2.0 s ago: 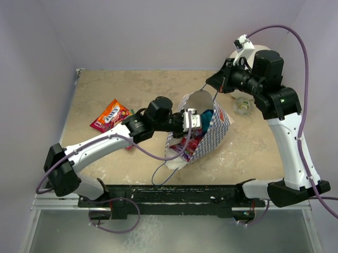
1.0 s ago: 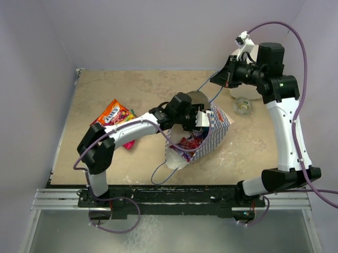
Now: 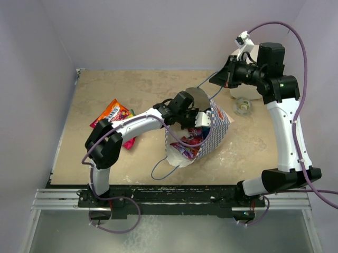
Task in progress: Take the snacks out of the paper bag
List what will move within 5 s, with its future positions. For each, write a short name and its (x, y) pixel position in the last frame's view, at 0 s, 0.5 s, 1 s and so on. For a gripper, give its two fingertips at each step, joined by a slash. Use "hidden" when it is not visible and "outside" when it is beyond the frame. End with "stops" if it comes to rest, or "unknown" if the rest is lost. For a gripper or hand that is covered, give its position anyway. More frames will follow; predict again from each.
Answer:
purple candy packet: (194, 139) (181, 122) (166, 104) hidden hidden hidden hidden (114, 112) (113, 122) (107, 145) (103, 148)
orange candy packet: (112, 116) (116, 118) (119, 121) (122, 123) (122, 123) (121, 124) (119, 128) (117, 132) (114, 138) (100, 156) (95, 160)
robot's left gripper: (197, 123)/(197, 127) (195, 126)/(195, 126) (183, 115)/(183, 115) (130, 82)/(130, 82) (115, 94)/(115, 94) (119, 100)/(119, 100) (124, 112)/(124, 112) (128, 121)/(129, 121) (124, 123)/(134, 127) (131, 111)/(142, 115) (163, 127)/(172, 135)
robot's right gripper: (210, 79)/(210, 79) (213, 77)/(213, 77) (215, 78)/(215, 78) (215, 77)/(215, 77) (214, 78)/(214, 78) (212, 80)/(212, 80) (211, 80)/(211, 80) (211, 81)/(211, 81) (211, 81)/(211, 81) (211, 81)/(211, 81) (210, 87)/(210, 87)

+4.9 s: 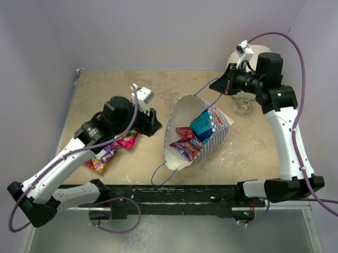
checkered paper bag: (198, 132) (199, 130) (199, 130) (199, 130) (199, 129) (199, 127) (198, 129) (197, 136) (199, 129) (200, 124) (200, 123)
blue chip bag: (202, 126) (203, 124) (204, 124) (204, 124) hidden hidden (204, 129) (196, 138) (188, 137) (176, 128) (158, 121)
purple Fox's berries packet: (186, 149) (187, 148) (188, 148) (189, 149) (189, 148) (189, 146) (187, 148) (183, 153) hidden (185, 139) (185, 138)
small red snack packet: (185, 133) (185, 133) hidden hidden hidden hidden hidden (181, 145) hidden (194, 125) (193, 124)
robot's left gripper: (152, 119)/(162, 125) (188, 149)/(191, 153) (201, 139)/(202, 139) (201, 137)/(202, 138) (208, 128)/(212, 132) (207, 117)/(220, 127) (202, 118)/(203, 118) (194, 124)/(194, 125) (190, 126)/(190, 126) (177, 122)/(177, 122) (155, 87)/(155, 87)
robot's right gripper: (210, 86)/(210, 86) (212, 87)/(212, 87) (213, 85)/(213, 85) (213, 87)/(213, 87) (214, 87)/(214, 87) (214, 88)/(214, 88) (214, 89)/(214, 89) (215, 92)/(215, 92) (217, 90)/(217, 90) (218, 83)/(218, 83) (218, 82)/(218, 82)

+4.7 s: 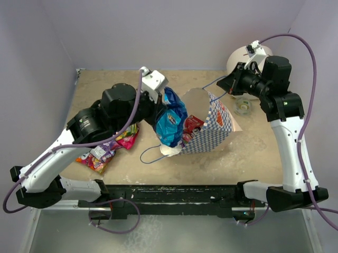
checkered paper bag: (200, 123) (200, 124) (199, 125) (199, 126) (199, 126) (199, 126) (198, 129) (197, 135) (200, 138) stops
blue chip bag: (171, 117) (147, 124) (123, 131) (102, 137) (103, 137) (103, 137) (105, 137) (105, 138) (104, 137) stops
purple Fox's berries packet: (185, 139) (186, 138) (186, 138) (186, 138) (186, 138) (186, 138) (187, 140) (190, 146) (192, 149) (193, 149) (194, 148)
small red snack packet: (193, 124) (193, 124) (193, 123) (193, 123) (193, 123) (193, 123) (193, 125) (190, 129) stops
robot's left gripper: (168, 106)/(168, 106) (127, 76)/(127, 76) (93, 121)/(93, 121) (95, 131)/(95, 131) (98, 132)/(101, 130) (99, 117)/(111, 109) (144, 116)/(154, 113) (145, 120)/(154, 120) (158, 135)/(165, 141) (187, 156)/(186, 169) (193, 153)/(191, 163)
robot's right gripper: (218, 82)/(218, 82) (219, 83)/(219, 83) (215, 89)/(215, 89) (213, 93)/(213, 93) (213, 93)/(213, 93) (214, 93)/(214, 93) (214, 104)/(214, 104) (217, 123)/(217, 123) (213, 114)/(213, 114) (213, 110)/(213, 110) (215, 110)/(215, 110)

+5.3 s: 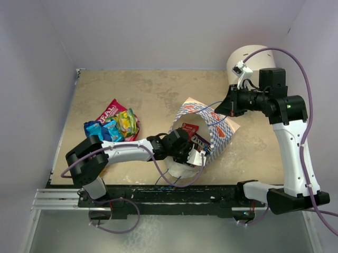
purple Fox's berries packet: (195, 148) (196, 147) (196, 144) (198, 135) (199, 125) (179, 116) (148, 116) (118, 117) (104, 116) hidden (104, 115)
blue M&M's packet: (209, 150) (210, 148) (210, 147) (211, 145) stops
robot's left gripper: (191, 150)/(189, 159) (190, 150)/(188, 160) (189, 149)/(188, 154) (186, 146)/(186, 146) (188, 132)/(188, 132) (157, 91)/(157, 91) (110, 92)/(110, 92) (105, 122)/(105, 122) (112, 124)/(112, 124) (110, 116)/(122, 122) (140, 105)/(152, 111)
robot's right gripper: (215, 110)/(215, 110) (216, 107)/(216, 107) (216, 107)/(216, 107) (218, 102)/(218, 102) (222, 90)/(222, 90) (225, 83)/(225, 83) (219, 78)/(219, 78) (211, 83)/(211, 83) (208, 84)/(208, 84) (209, 84)/(209, 84) (211, 96)/(211, 96)

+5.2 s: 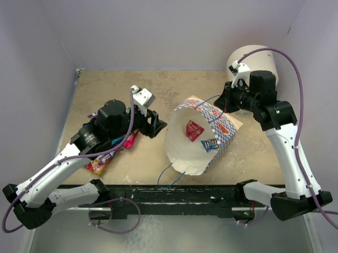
checkered paper bag: (202, 136) (203, 136) (206, 139) (207, 144) (206, 143) (207, 138) (207, 140) (207, 139) (207, 134) (206, 136) (206, 138)
blue M&M's packet: (211, 144) (213, 144) (218, 143) (220, 144) hidden hidden (218, 140) (206, 134) (176, 108) (144, 107) (117, 107)
small red snack packet: (194, 130) (194, 130) (193, 133) (191, 139) (192, 138) (194, 133) (194, 135) hidden (195, 136) stops
robot's left gripper: (156, 113)/(166, 123) (188, 140)/(193, 153) (201, 144)/(203, 149) (207, 146)/(208, 150) (211, 142)/(216, 151) (210, 140)/(217, 150) (206, 143)/(208, 145) (198, 138)/(199, 141) (166, 108)/(168, 110) (118, 87)/(120, 87) (114, 118)/(116, 118)
robot's right gripper: (215, 102)/(215, 102) (222, 105)/(222, 105) (225, 107)/(225, 107) (222, 104)/(222, 104) (222, 101)/(222, 101) (223, 99)/(223, 99) (220, 101)/(220, 101) (218, 95)/(218, 95) (214, 78)/(214, 78) (208, 79)/(208, 79) (209, 83)/(209, 83)

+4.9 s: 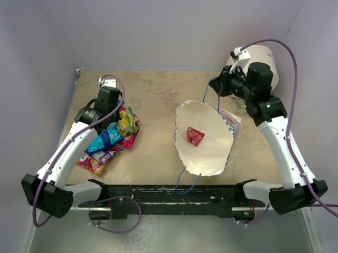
purple Fox's berries packet: hidden hidden (100, 113) (93, 109) hidden (93, 109) stops
blue M&M's packet: (117, 107) hidden hidden (115, 116) (112, 119) hidden (112, 118) stops
robot's left gripper: (112, 114)/(114, 114) (116, 118)/(117, 119) (109, 119)/(111, 121) (105, 111)/(116, 118) (122, 103)/(134, 106) (161, 120)/(171, 127) (192, 139)/(200, 150) (204, 143)/(207, 149) (202, 142)/(205, 148) (199, 133)/(206, 140) (194, 132)/(202, 139)
robot's right gripper: (209, 82)/(209, 82) (208, 85)/(208, 85) (207, 84)/(207, 84) (206, 84)/(206, 84) (206, 83)/(206, 83) (206, 88)/(206, 88) (209, 89)/(209, 89) (210, 90)/(210, 90) (210, 87)/(210, 87) stops

